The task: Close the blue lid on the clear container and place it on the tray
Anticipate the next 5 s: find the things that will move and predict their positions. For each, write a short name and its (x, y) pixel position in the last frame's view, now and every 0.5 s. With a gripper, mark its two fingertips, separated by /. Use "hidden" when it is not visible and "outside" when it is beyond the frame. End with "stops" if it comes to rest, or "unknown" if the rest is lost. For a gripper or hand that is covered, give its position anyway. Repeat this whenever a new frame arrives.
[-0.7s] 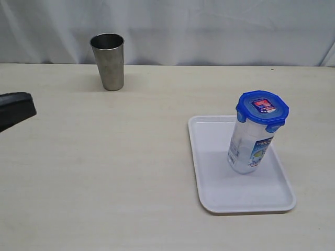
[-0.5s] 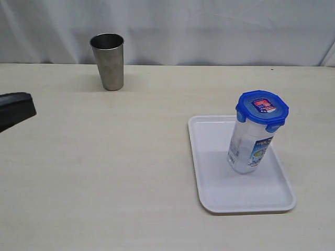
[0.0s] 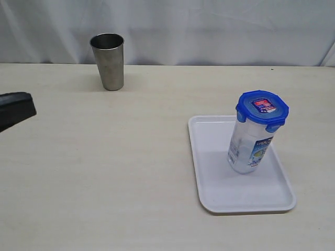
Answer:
robot's left gripper: outside/(38, 100) outside/(38, 100) outside/(38, 103) outside/(38, 103) outside/(38, 103) outside/(12, 16) outside outside outside outside outside

